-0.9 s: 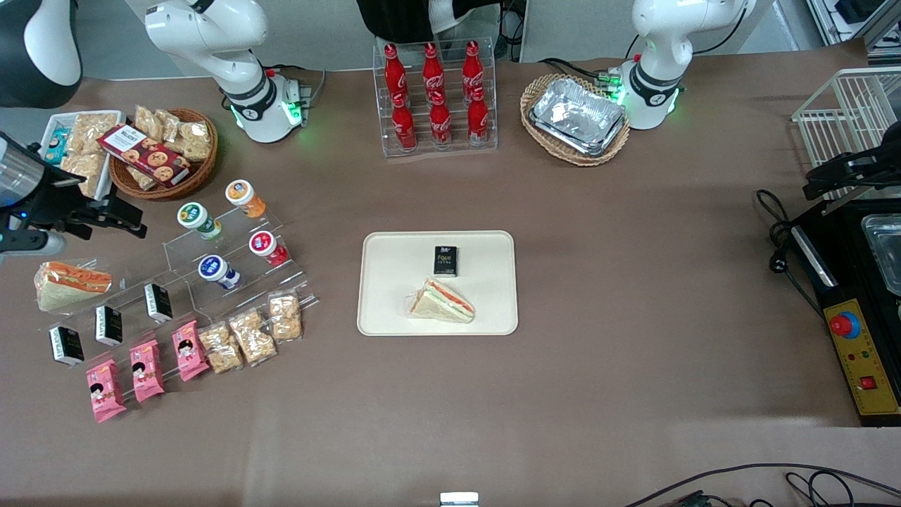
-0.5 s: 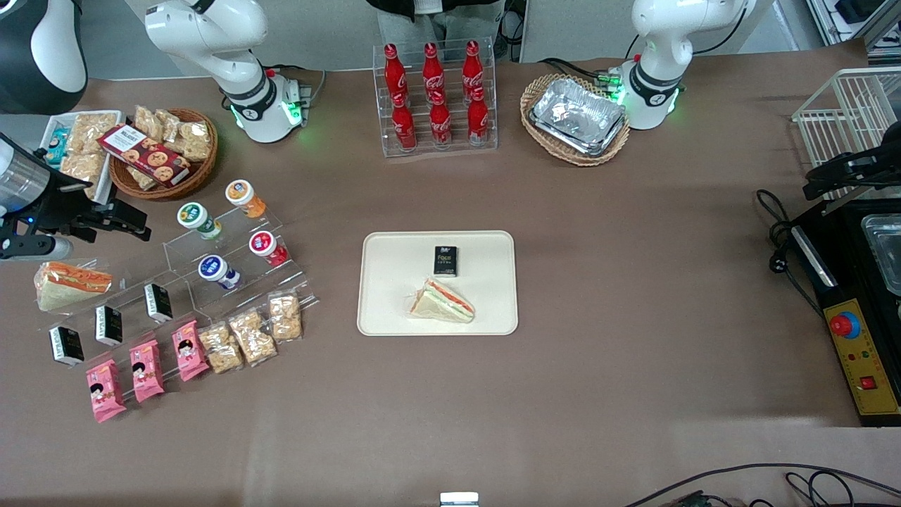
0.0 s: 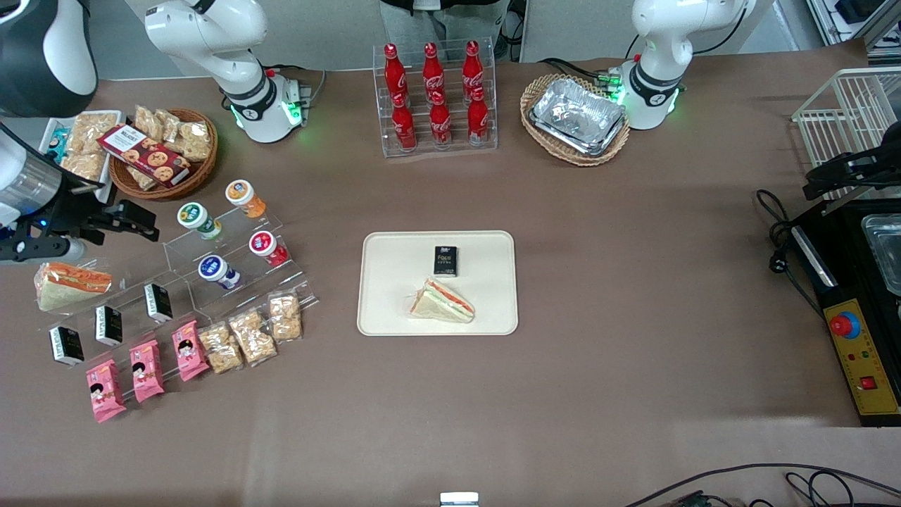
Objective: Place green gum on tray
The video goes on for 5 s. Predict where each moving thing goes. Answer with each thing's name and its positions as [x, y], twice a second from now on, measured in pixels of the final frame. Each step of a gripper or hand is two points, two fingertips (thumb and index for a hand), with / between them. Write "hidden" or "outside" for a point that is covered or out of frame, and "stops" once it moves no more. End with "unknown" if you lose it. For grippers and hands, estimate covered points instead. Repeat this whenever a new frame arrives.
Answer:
green gum bottle: [198, 220] [198, 220] [198, 220] [198, 220] [198, 220] [198, 220] [195, 220] [162, 191] [235, 166] hidden hidden
gripper: [106, 239]/[156, 235] [98, 181]/[145, 175] [117, 174]/[161, 167] [161, 204]/[200, 200] [174, 216]/[211, 212] [180, 221]/[211, 217] [184, 221]/[208, 219] [139, 189]/[166, 185] [215, 155]/[244, 153] [324, 198]/[350, 200] [371, 244]/[394, 247]

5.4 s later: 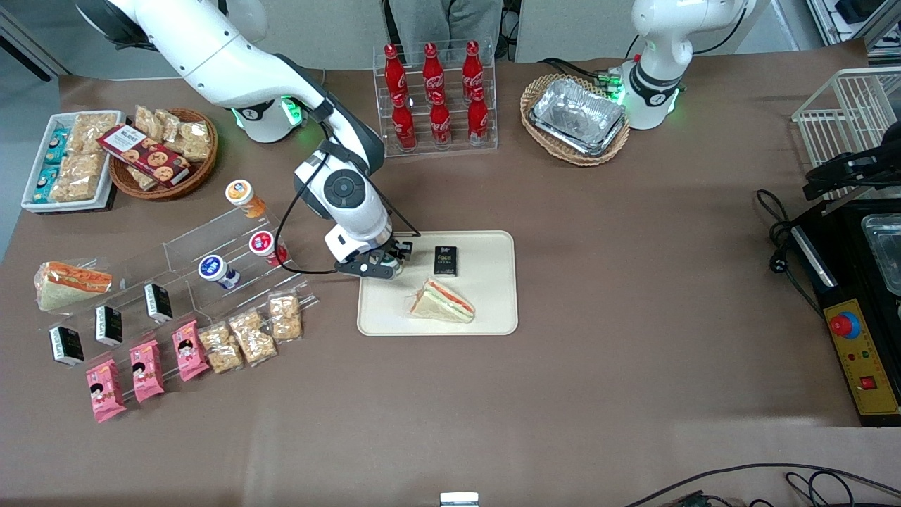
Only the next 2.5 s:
human hand: outside outside outside [420, 1]/[412, 6] [418, 14]/[411, 21] [414, 21]/[407, 29]
gripper: [381, 258]/[403, 261] [378, 258]/[406, 262] [357, 261]/[394, 266] [219, 252]/[265, 253] [103, 256]/[155, 250] [70, 268]/[120, 262]

